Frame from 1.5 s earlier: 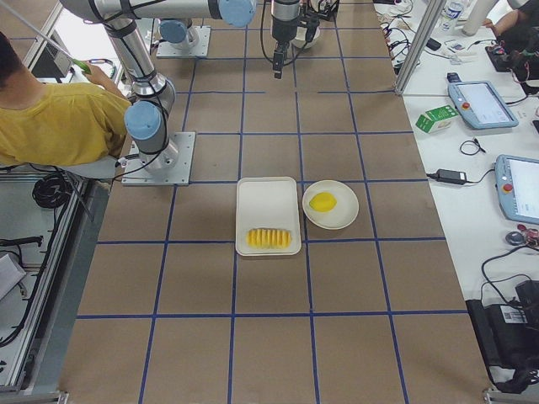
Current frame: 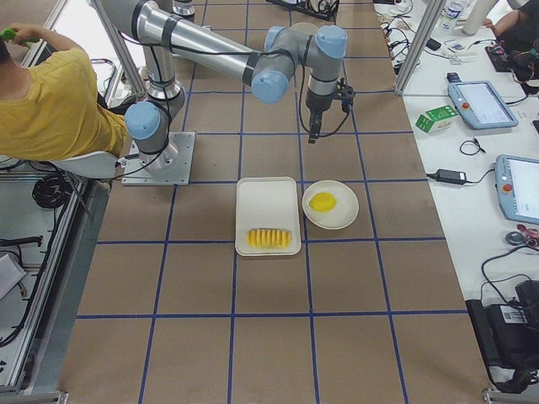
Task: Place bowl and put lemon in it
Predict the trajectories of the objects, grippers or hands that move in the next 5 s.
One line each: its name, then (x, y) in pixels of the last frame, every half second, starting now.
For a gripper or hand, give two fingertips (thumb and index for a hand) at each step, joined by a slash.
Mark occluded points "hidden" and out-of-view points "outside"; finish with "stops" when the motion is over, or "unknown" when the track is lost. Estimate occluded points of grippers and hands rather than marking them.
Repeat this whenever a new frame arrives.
yellow lemon: (323, 202) (323, 202) (323, 202) (322, 192) (321, 174) (319, 155) (317, 129) (314, 100) (311, 78) (304, 75) (300, 75)
white bowl: (304, 36) (304, 36) (304, 36) (305, 40) (305, 47) (306, 55) (304, 64) (301, 74) (299, 82) stops
green-handled reacher tool: (5, 35) (14, 40) (23, 45) (26, 46) (25, 43) (24, 40) hidden hidden hidden hidden (13, 34)
right gripper (near arm): (312, 143)/(313, 133) (319, 171)/(319, 159) (327, 198)/(324, 184) (329, 202)/(326, 188) (325, 184)/(324, 170) (322, 166)/(321, 152) (318, 139)/(318, 127) (314, 110)/(314, 99) (309, 88)/(310, 77) (304, 84)/(304, 74) (300, 83)/(300, 73)
left gripper (far arm): outside outside (303, 35)/(304, 29) (303, 38)/(304, 33) (303, 44)/(304, 39) (303, 51)/(304, 46) (301, 60)/(302, 55) (299, 70)/(299, 65) (297, 77)/(297, 72) outside outside
person's left hand: (12, 39)/(5, 30) (20, 44)/(17, 35) (29, 50)/(29, 40) (35, 51)/(36, 42) (38, 48)/(36, 40) (42, 45)/(36, 38) (30, 44)/(25, 37) (14, 44)/(11, 36) (3, 43)/(0, 36) (7, 42)/(1, 38) (12, 37)/(4, 35)

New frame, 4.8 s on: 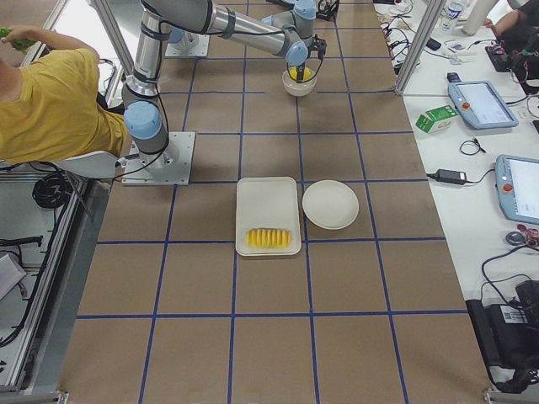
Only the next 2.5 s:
green-handled reacher tool: (12, 38) (14, 27) (19, 26) (25, 30) (34, 33) (40, 35)
right gripper (near arm): (300, 82)/(300, 72) (300, 86)/(300, 76) (300, 83)/(300, 74) (300, 76)/(300, 68) (289, 74)/(290, 67) (279, 75)/(280, 68)
person's left hand: (9, 40)/(2, 39) (17, 32)/(8, 27) (26, 31)/(18, 25) (36, 34)/(29, 28) (51, 37)/(44, 32) (63, 40)/(56, 35)

